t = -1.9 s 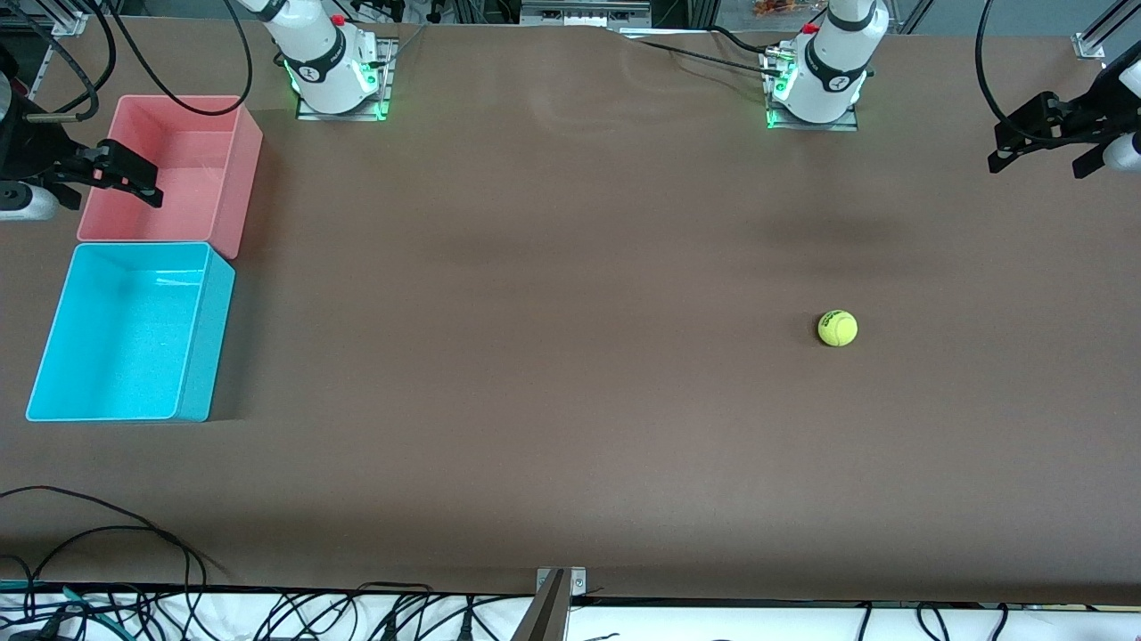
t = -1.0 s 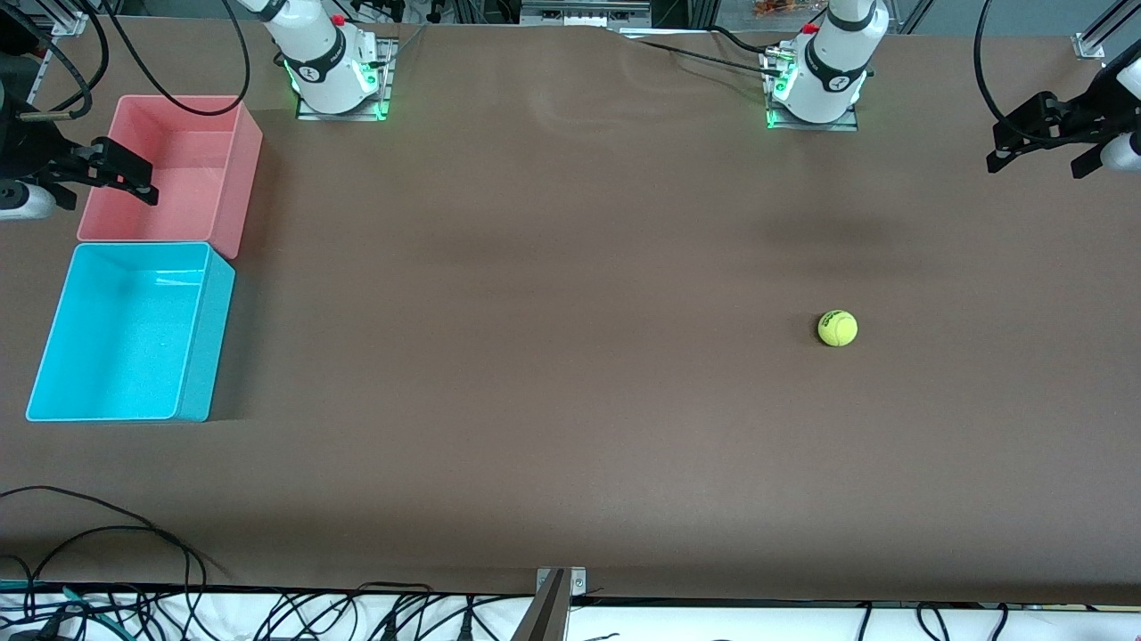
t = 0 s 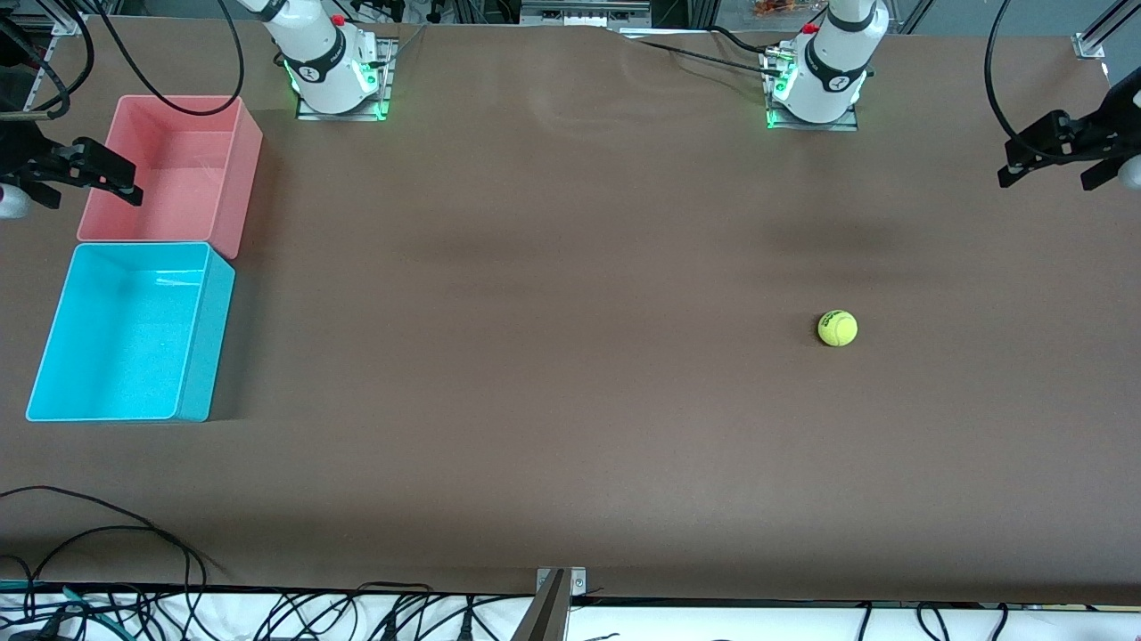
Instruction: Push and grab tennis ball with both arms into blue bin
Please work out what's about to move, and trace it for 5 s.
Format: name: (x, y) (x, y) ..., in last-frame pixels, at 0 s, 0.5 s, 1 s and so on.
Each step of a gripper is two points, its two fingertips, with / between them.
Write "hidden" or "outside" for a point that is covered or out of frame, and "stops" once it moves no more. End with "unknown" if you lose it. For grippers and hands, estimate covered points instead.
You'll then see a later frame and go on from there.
robot's left gripper: (1006, 182)/(1083, 185) (1003, 199)/(1076, 201) (976, 231)/(1044, 232) (940, 264)/(1001, 265) (917, 285)/(973, 285) (896, 297)/(942, 297) (904, 297)/(910, 299) (903, 297)/(904, 297) (899, 309)/(899, 310) (885, 321)/(886, 321) (877, 338)/(878, 338)

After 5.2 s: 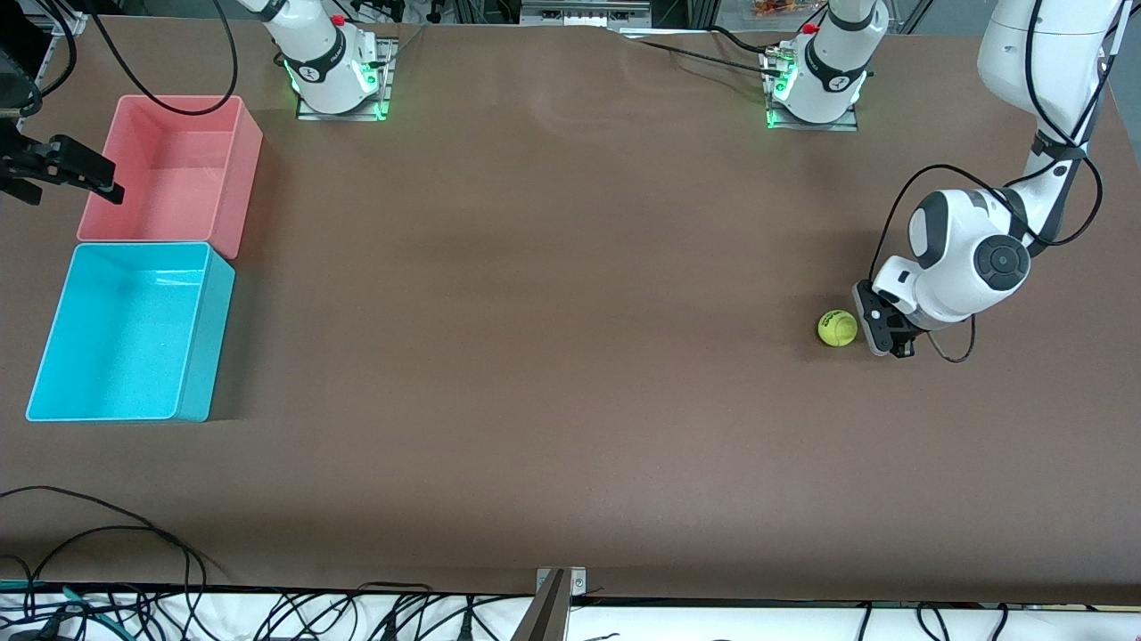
yellow tennis ball: (838, 328) (808, 330) (778, 332) (712, 331) (624, 329) (543, 324) (485, 312) (446, 298) (425, 289) (427, 292) (434, 294)
robot's left gripper: (874, 338)/(874, 339) (871, 332)/(871, 332) (823, 329)/(823, 329) (808, 337)/(808, 338) (861, 331)/(862, 332) (927, 285)/(944, 316) (941, 278)/(972, 325) (997, 255)/(1035, 308) (1025, 212)/(1084, 261) (1003, 187)/(1077, 204) (995, 163)/(1069, 162)
robot's right gripper: (42, 197)/(117, 197) (42, 197)/(117, 197) (42, 197)/(117, 197) (42, 197)/(118, 197) (92, 224)/(161, 220) (167, 277)/(229, 270) (251, 297)/(304, 287) (343, 298)/(389, 285) (378, 288)/(422, 275) (387, 293)/(430, 281) (404, 293)/(448, 281)

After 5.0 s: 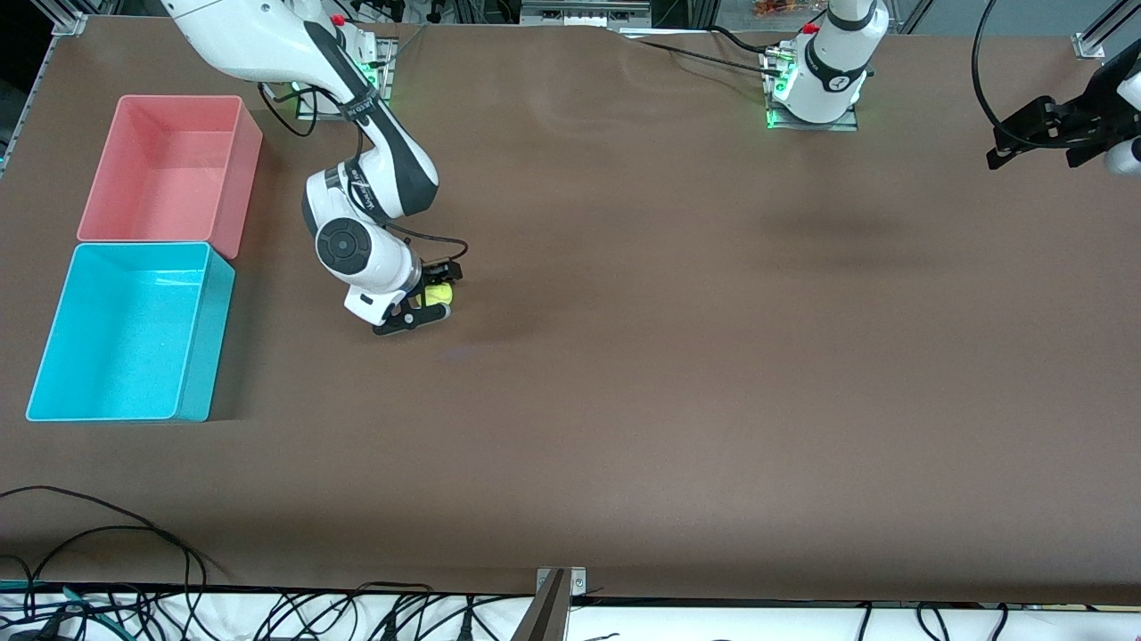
yellow tennis ball: (435, 294) (436, 295) (437, 295) (419, 296) (338, 303) (218, 288) (171, 259) (156, 255) (159, 261) (168, 269) (185, 285)
robot's right gripper: (405, 294)/(449, 281) (412, 308)/(456, 296) (425, 297)/(454, 291) (418, 302)/(448, 295) (326, 316)/(360, 307) (200, 298)/(237, 289) (164, 264)/(199, 257) (144, 263)/(178, 255) (159, 275)/(191, 267) (158, 279)/(194, 269) (148, 284)/(191, 272)

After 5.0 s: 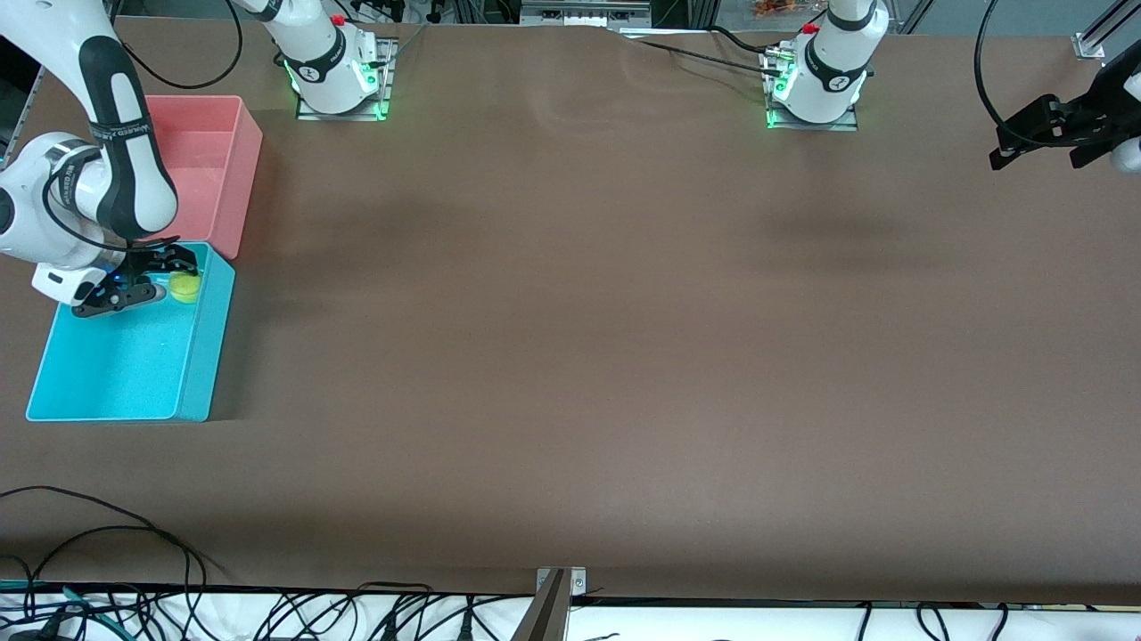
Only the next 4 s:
robot's right gripper: (151, 282)/(192, 271) (129, 287)/(176, 274) (92, 285)/(150, 268) (100, 284)/(164, 266) (108, 250)/(174, 242) (102, 239)/(168, 234) (76, 217)/(146, 214) stops

